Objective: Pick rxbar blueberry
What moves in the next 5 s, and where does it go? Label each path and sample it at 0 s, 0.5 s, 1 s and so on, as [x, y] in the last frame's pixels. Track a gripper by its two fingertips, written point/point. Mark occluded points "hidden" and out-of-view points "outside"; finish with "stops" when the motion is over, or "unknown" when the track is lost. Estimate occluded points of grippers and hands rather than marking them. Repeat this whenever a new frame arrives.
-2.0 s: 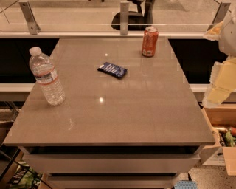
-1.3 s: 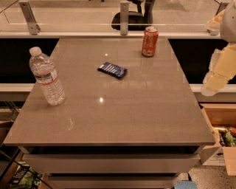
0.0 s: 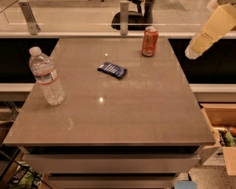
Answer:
robot gripper: [191, 56]/[209, 7] [185, 52]/[204, 4] [168, 41]/[191, 2] [152, 34]/[180, 3] [141, 32]/[175, 6] [133, 31]/[171, 8] [128, 30]/[168, 9] [123, 34]/[157, 14] [116, 38]/[149, 21] [109, 42]/[142, 27] [106, 44]/[140, 29]

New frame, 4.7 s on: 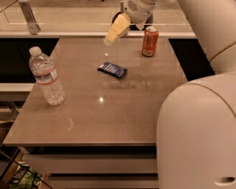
robot gripper: [108, 43]/[140, 28] [106, 45]/[139, 30] [104, 46]/[137, 30] [102, 47]/[136, 31] [100, 49]/[135, 32] [98, 56]/[131, 41] [96, 63]/[127, 47] [96, 69]/[125, 52] [98, 72]/[126, 57] [99, 75]/[125, 61] [101, 76]/[123, 63]

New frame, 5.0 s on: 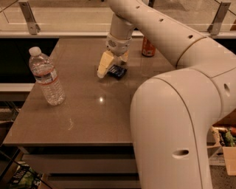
blue snack bar: [112, 70] [114, 69] [115, 68] [115, 67] [114, 66] [114, 63] [115, 60] [115, 56] [115, 56] [117, 57] [118, 60]
robot gripper: [101, 76]/[123, 63] [105, 73]/[122, 62] [108, 70]/[120, 62] [110, 68]/[118, 62] [110, 67]/[117, 61] [110, 64]/[117, 59] [111, 61]/[118, 55] [111, 58]/[118, 52] [112, 58]/[119, 52] [113, 59]/[120, 53] [115, 63]/[121, 56]

